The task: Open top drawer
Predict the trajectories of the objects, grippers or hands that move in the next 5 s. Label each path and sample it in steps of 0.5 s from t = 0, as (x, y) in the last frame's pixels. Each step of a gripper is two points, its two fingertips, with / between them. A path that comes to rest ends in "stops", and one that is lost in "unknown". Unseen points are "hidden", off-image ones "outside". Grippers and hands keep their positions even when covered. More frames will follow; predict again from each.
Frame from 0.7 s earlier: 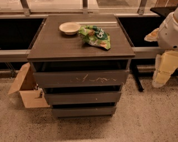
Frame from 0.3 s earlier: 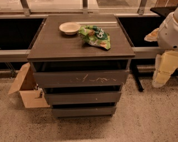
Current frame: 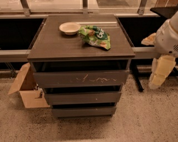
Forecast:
gray drawer with scratched front: (81, 74) (81, 74) (81, 74) (81, 74) (81, 74) (81, 74) (81, 74) (81, 74) (81, 75) (81, 77) (80, 82)
robot gripper with yellow fingers: (142, 42)/(152, 88) (135, 49)/(145, 91) (129, 56)/(139, 94) (123, 62)/(132, 96) (116, 67)/(125, 95) (112, 67)/(123, 94) (108, 67)/(120, 94) (105, 67)/(118, 93) (105, 69)/(113, 90) (104, 73)/(108, 85) (103, 81)/(107, 89)

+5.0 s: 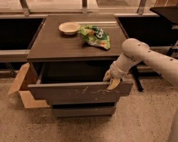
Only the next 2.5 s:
gray drawer with scratched front: (80, 82) (81, 81) (81, 81) (81, 81) (81, 84) (81, 87)
robot gripper with yellow fingers: (103, 81)/(107, 89) (101, 73)/(113, 95) (100, 74)/(116, 101) (100, 79)/(116, 106) (100, 84)/(112, 105) (101, 90)/(107, 101)

